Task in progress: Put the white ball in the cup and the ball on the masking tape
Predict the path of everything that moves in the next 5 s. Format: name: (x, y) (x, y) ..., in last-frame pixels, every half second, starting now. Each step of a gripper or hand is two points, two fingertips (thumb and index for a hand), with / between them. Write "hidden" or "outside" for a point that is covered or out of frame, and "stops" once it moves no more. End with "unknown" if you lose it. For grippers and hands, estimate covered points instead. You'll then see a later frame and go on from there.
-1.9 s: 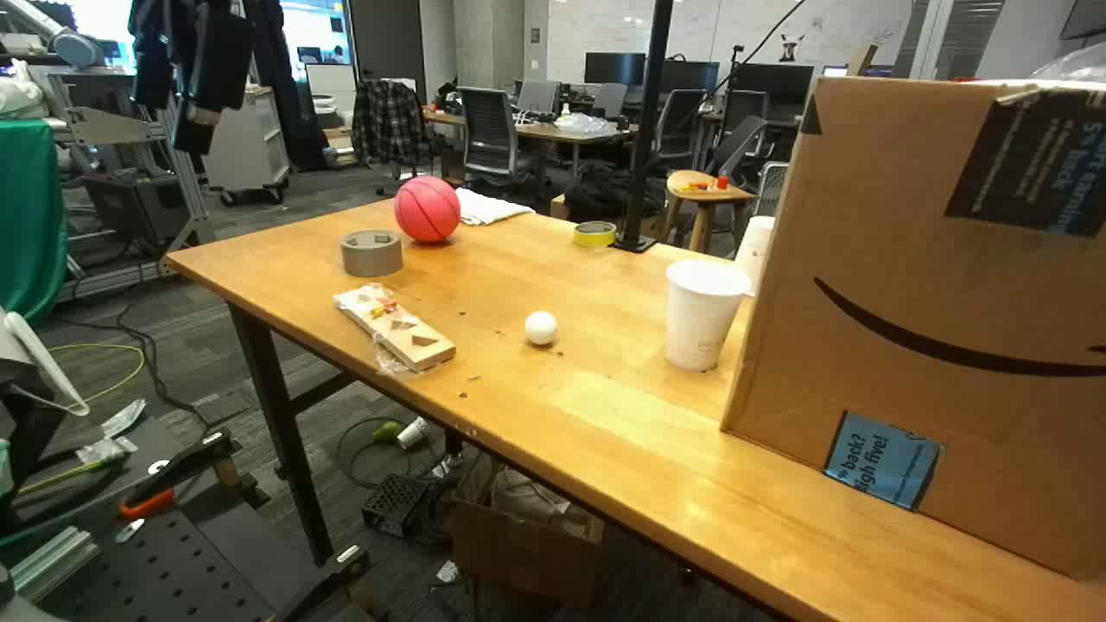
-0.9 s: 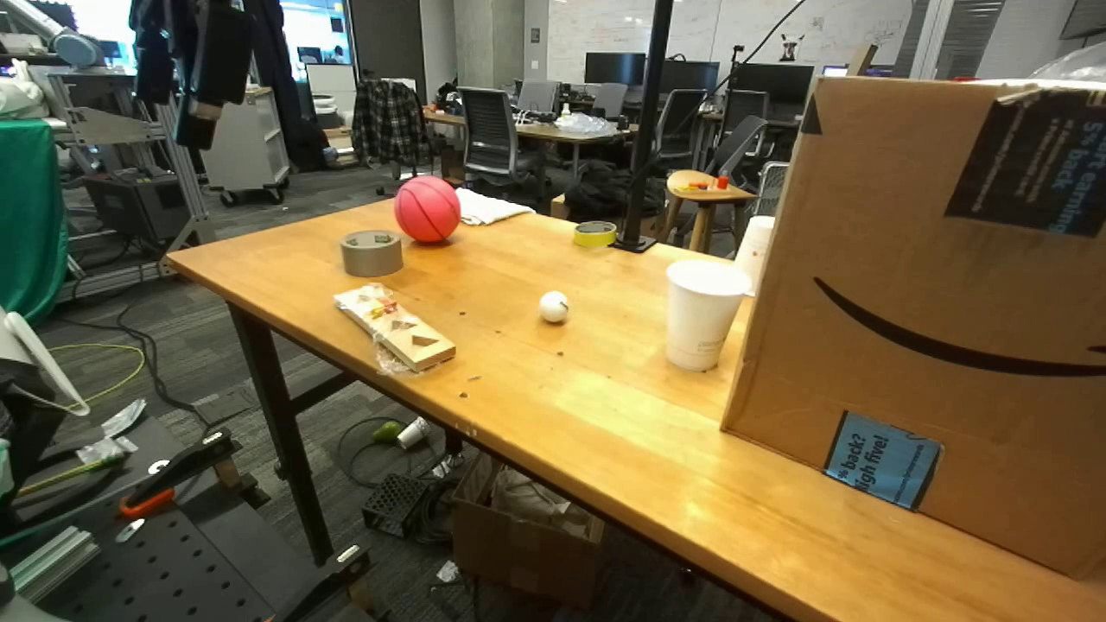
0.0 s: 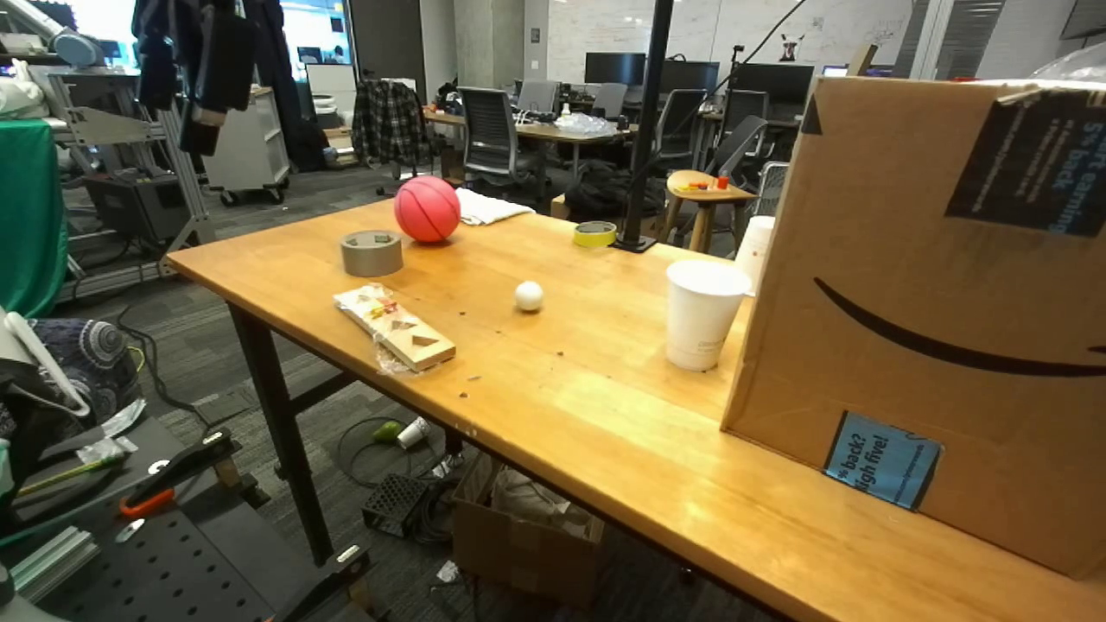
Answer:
gripper: (197, 153)/(158, 112) (315, 166)/(261, 128) (451, 170)/(394, 148) (536, 179)/(478, 176) (566, 218)/(512, 212) (541, 227)/(492, 214) (541, 247)/(495, 232) (534, 278)/(490, 261) (535, 279)/(492, 262) (550, 285)/(507, 270) (569, 298)/(526, 282)

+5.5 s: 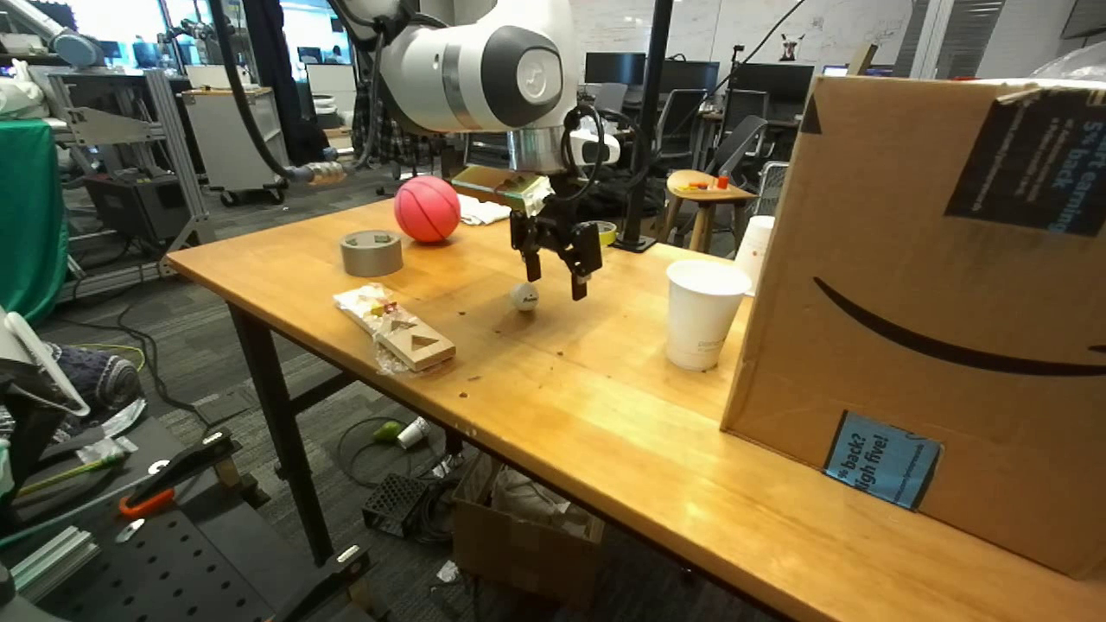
small white ball: (525, 297) (527, 301) (519, 303) (507, 306) (497, 310) (493, 308) (488, 302) stops
gripper: (579, 298)/(536, 282) (572, 309)/(530, 293) (567, 311)/(526, 295) (564, 317)/(523, 300) (537, 318)/(497, 302) (514, 328)/(475, 310) (508, 322)/(469, 305) (496, 309)/(457, 294) (487, 295)/(449, 280) (495, 295)/(457, 279) (505, 302)/(467, 286)

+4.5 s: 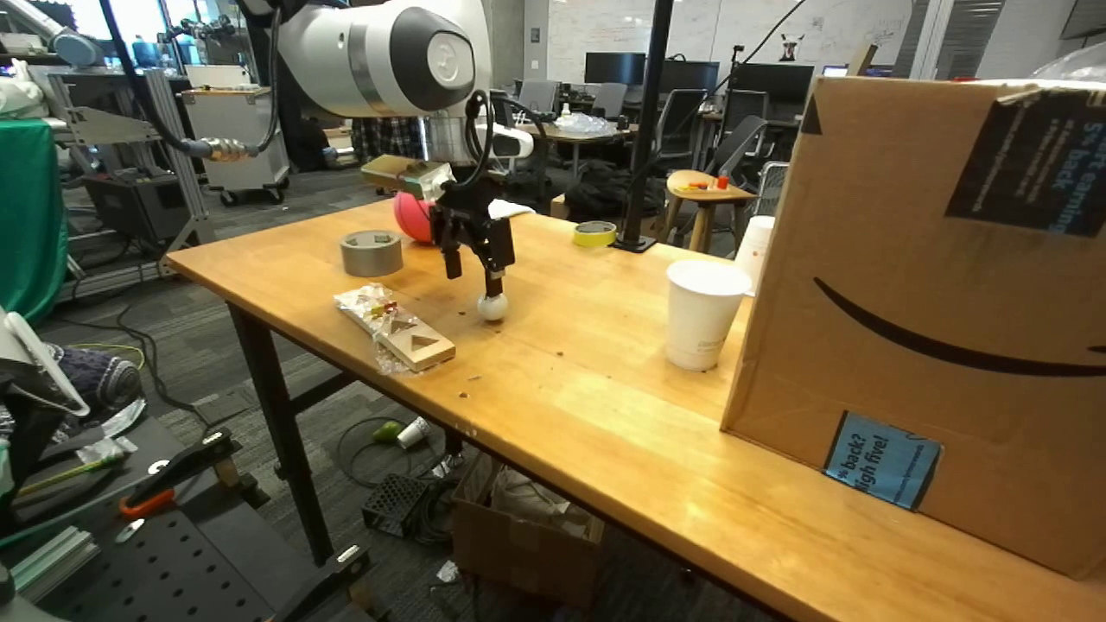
small white ball: (493, 306) (486, 304) (479, 303) (478, 302) (485, 291) (527, 234) (600, 182) (675, 189) (720, 197) (725, 202) (727, 210)
gripper: (494, 294)/(456, 279) (505, 301)/(467, 285) (505, 312)/(472, 297) (498, 314)/(481, 306) (501, 306)/(485, 299) (541, 243)/(523, 239) (623, 180)/(603, 181) (703, 185)/(680, 189) (748, 193)/(724, 198) (751, 196)/(727, 201) (755, 205)/(731, 209)

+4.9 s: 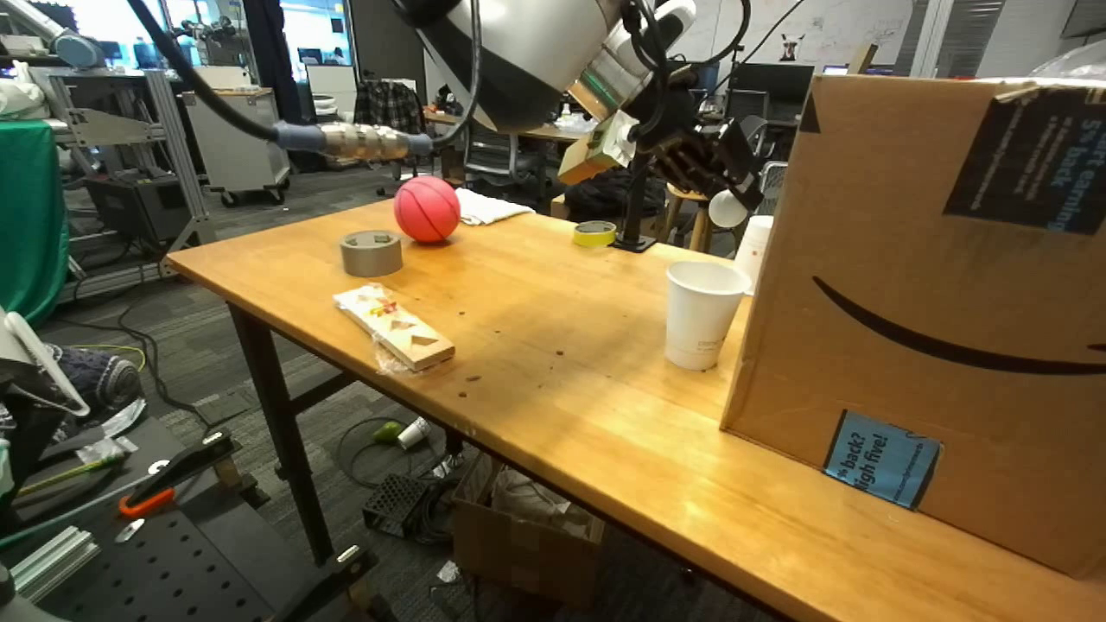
human hand: outside outside outside outside outside (21, 306)/(50, 311) (79, 318)/(111, 320) (127, 336)/(158, 337) (153, 355)/(182, 355) (159, 376)/(185, 382) (141, 396)/(169, 402)
gripper: (755, 204)/(731, 208) (757, 217)/(733, 220) (752, 220)/(728, 223) (748, 208)/(700, 216) (632, 190)/(596, 186) (486, 158)/(455, 144) (391, 146)/(356, 135) (383, 137)/(344, 135) (395, 152)/(358, 151) (415, 164)/(378, 165) (454, 176)/(418, 179)

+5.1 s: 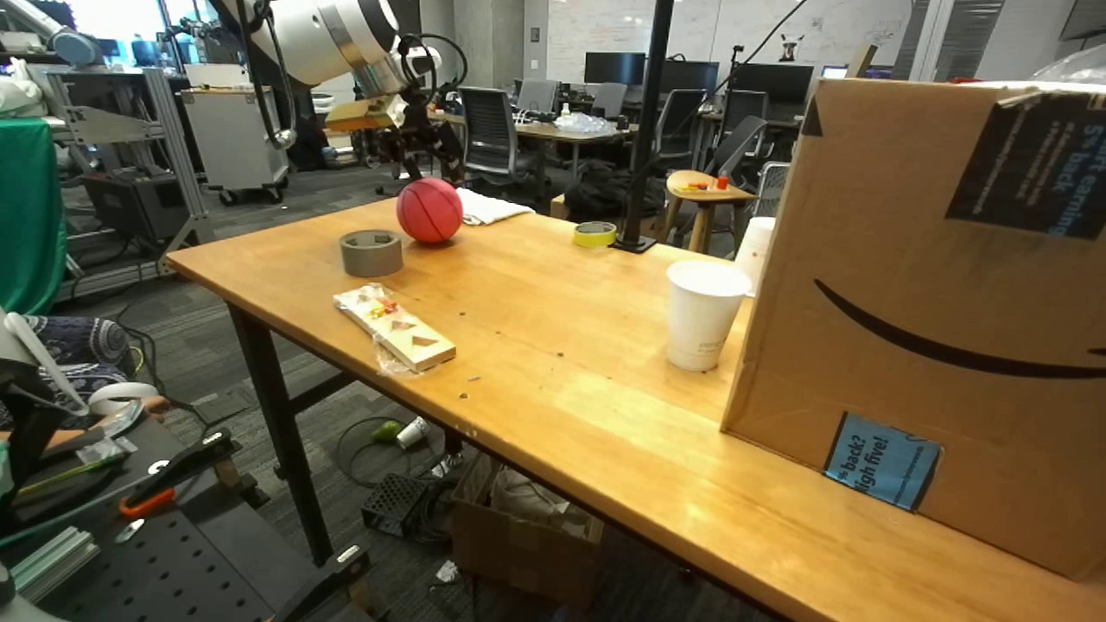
pink mini basketball: (430, 211) (438, 212) (444, 213) (444, 205) (431, 199) (408, 200) (386, 200) (362, 206) (349, 205) stops
human hand: (138, 399)/(166, 404) (119, 396)/(147, 398) (108, 381)/(135, 384) (81, 353)/(111, 356) (56, 331)/(87, 335) (42, 324)/(71, 329) (28, 316)/(56, 323) (38, 313)/(69, 319) (57, 311)/(89, 317) (73, 315)/(105, 320) (77, 324)/(109, 326)
gripper: (456, 178)/(420, 181) (456, 186)/(439, 187) (457, 185)/(455, 185) (458, 179)/(456, 179) (449, 155)/(446, 155) (424, 144)/(421, 144) (398, 161)/(396, 161) (372, 169)/(370, 169) (356, 168)/(354, 169) stops

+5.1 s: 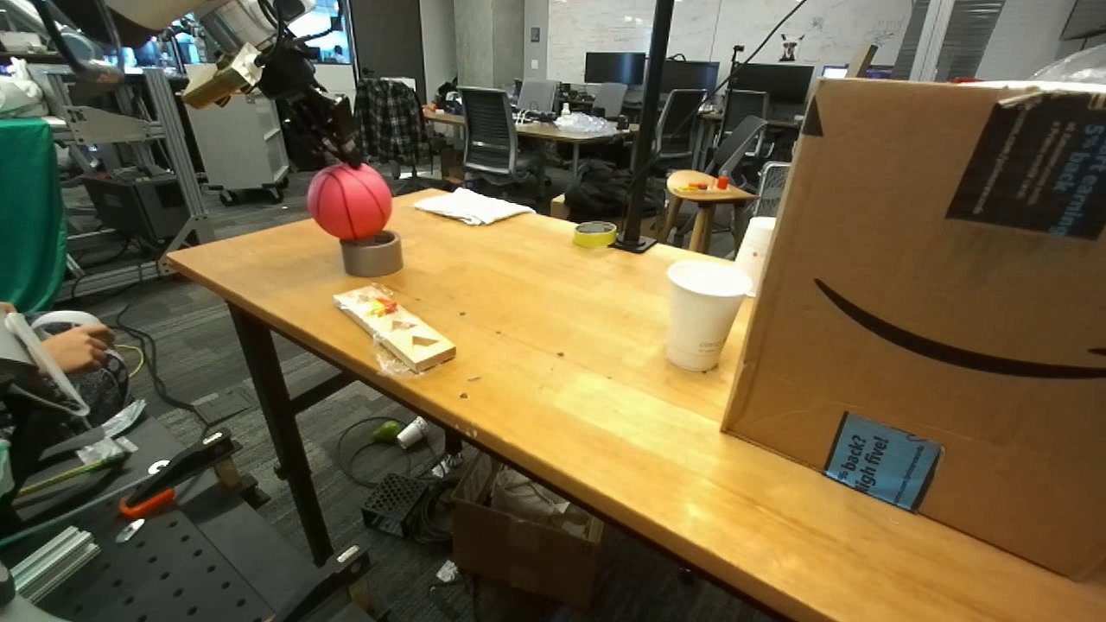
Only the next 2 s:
human hand: (76, 327)/(109, 328) (60, 320)/(93, 323) (35, 325)/(66, 328) outside outside
gripper: (358, 164)/(355, 164) (370, 160)/(352, 165) (386, 143)/(352, 153) (423, 147)/(389, 154) (447, 150)/(413, 154)

